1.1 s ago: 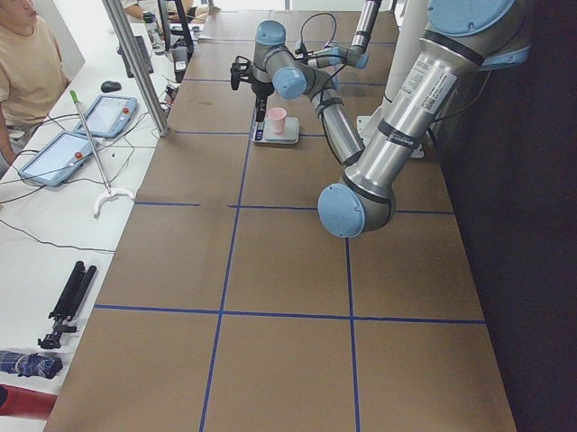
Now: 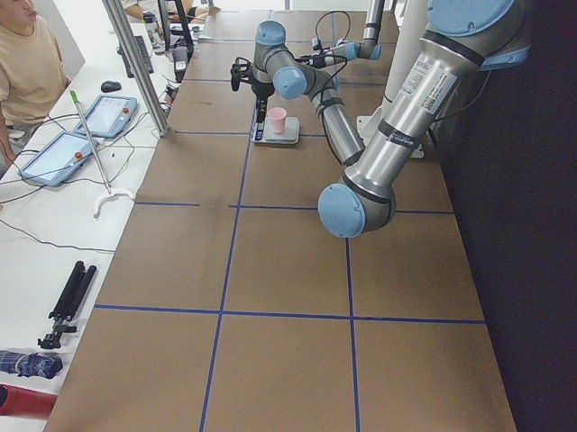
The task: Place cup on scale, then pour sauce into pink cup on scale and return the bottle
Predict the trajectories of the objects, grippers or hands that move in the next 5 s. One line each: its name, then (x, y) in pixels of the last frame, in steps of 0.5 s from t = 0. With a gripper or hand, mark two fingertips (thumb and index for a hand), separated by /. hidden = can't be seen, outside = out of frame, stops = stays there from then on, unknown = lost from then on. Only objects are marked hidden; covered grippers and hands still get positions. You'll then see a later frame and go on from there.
hand on the left: (16, 157)/(14, 166) (27, 124)/(29, 131) (38, 91)/(43, 97) (47, 65)/(54, 69) (46, 64)/(53, 67) (47, 66)/(54, 69) (50, 69)/(56, 72) (63, 79)/(67, 83) (69, 82)/(73, 86) stops
robot's left gripper: (260, 122)/(260, 109) (260, 123)/(260, 110) (267, 123)/(267, 110) (272, 126)/(272, 113) (255, 134)/(259, 122) (232, 163)/(239, 151) (212, 193)/(222, 180) (193, 238)/(206, 221) (194, 288)/(212, 259) (207, 306)/(223, 276) (209, 290)/(225, 262)
robot's right gripper: (294, 74)/(294, 65) (297, 68)/(297, 59) (299, 62)/(298, 53) (288, 55)/(288, 47) (272, 52)/(273, 45) (259, 49)/(259, 41) (257, 33)/(258, 27) (270, 25)/(268, 20) (273, 15)/(270, 10) (278, 2)/outside (283, 7)/(281, 0)

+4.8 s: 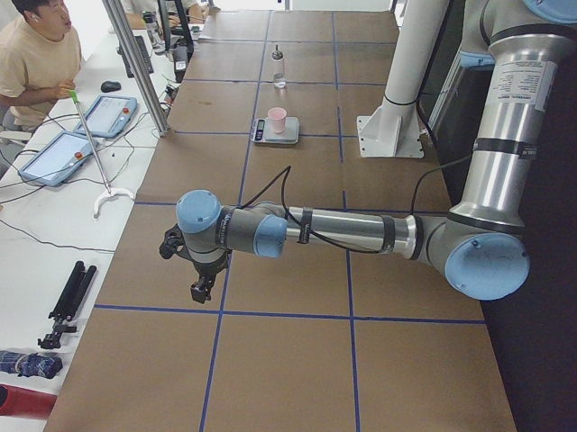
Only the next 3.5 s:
robot's left gripper: (208, 297)/(224, 268) (213, 291)/(227, 262) (217, 311)/(229, 280) (217, 312)/(227, 281) (210, 310)/(218, 278) (208, 306)/(217, 273) stops
robot's right gripper: (282, 5)/outside (284, 7)/(282, 1) (284, 10)/(281, 4) (288, 14)/(285, 7) (289, 15)/(286, 8) (289, 16)/(286, 9) stops

